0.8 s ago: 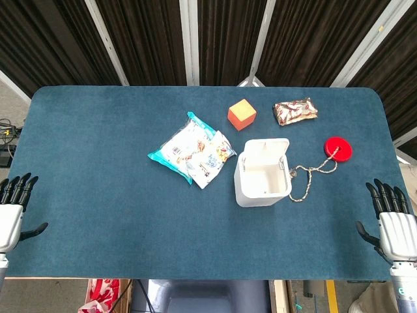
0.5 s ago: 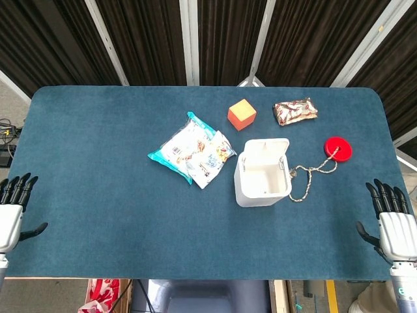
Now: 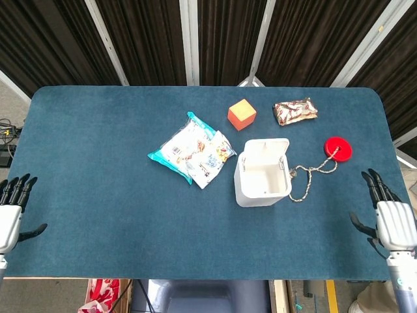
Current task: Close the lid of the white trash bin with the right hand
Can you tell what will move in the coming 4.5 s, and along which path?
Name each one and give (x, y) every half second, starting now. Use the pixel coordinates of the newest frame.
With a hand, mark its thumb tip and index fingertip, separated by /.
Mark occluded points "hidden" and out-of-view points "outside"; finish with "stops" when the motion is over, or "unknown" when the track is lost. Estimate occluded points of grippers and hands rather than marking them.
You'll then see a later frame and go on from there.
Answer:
white trash bin lid: (265, 151) (265, 151) (265, 151) (265, 151) (265, 154) (265, 164) (264, 172) stops
right robot hand: (351, 213)/(362, 172) (338, 168)/(335, 135) (311, 156)/(302, 127) (297, 156)/(287, 130) (291, 161)/(278, 148) (290, 176)/(276, 165) (288, 189)/(273, 180) (283, 194)/(267, 186) (285, 192)/(270, 181) (297, 181)/(285, 158)

